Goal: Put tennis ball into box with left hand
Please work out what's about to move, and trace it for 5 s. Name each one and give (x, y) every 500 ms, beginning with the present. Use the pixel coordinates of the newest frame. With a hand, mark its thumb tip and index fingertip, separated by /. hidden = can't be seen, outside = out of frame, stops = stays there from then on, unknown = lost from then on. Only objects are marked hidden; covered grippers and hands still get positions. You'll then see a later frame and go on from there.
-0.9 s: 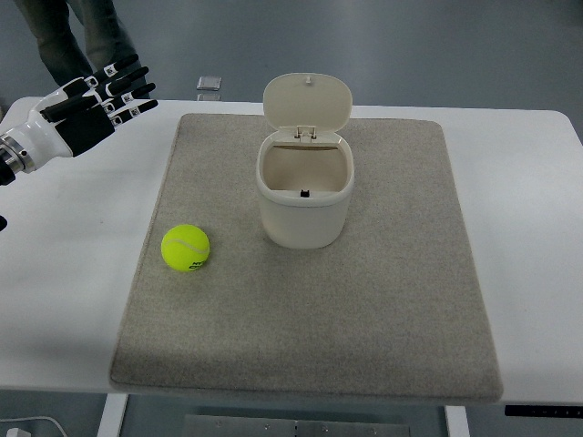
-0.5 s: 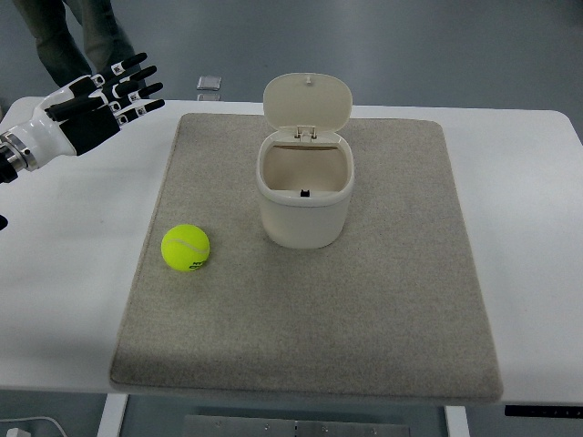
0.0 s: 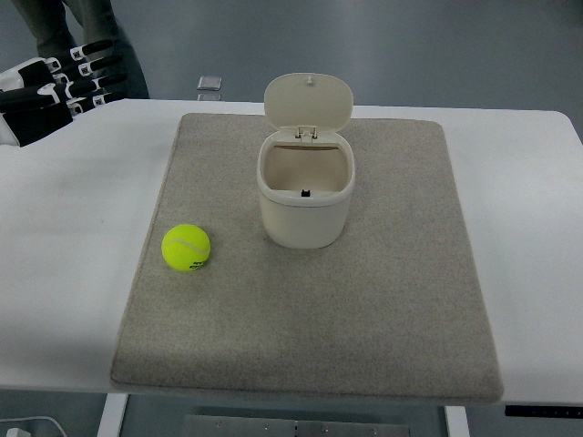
yellow tennis ball: (186, 248) (186, 248) (186, 248) (186, 248) (185, 248) (183, 250) (183, 248) (180, 248) (185, 217) (213, 180) (254, 161)
left robot hand: (97, 85)/(112, 43) (110, 148)/(141, 96) (124, 211)/(170, 150) (140, 262)/(198, 197) (158, 272)/(219, 219) (159, 277)/(215, 234) (165, 272)/(213, 240) (165, 269)/(208, 240) (172, 240)/(214, 209) (197, 200)/(245, 173) (235, 177)/(287, 156)

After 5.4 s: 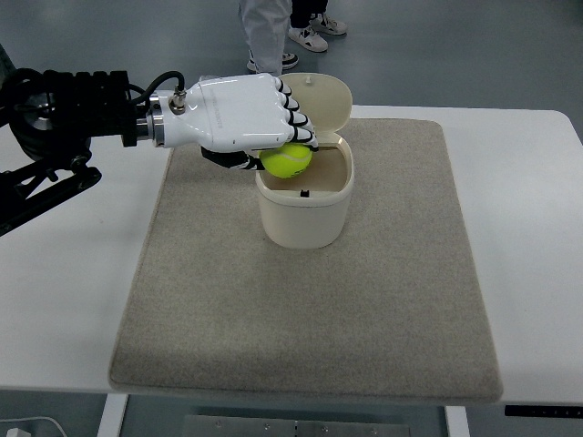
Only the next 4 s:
yellow tennis ball: (285, 152) (304, 158) (319, 185) stops
left robot hand: (264, 166)/(317, 148) (279, 167)/(337, 145) (271, 171)/(355, 115) (228, 144)/(281, 44) (146, 100)/(168, 9) (92, 75)/(107, 37) (89, 70)/(107, 49) (92, 70)/(111, 50) (94, 70)/(114, 50)

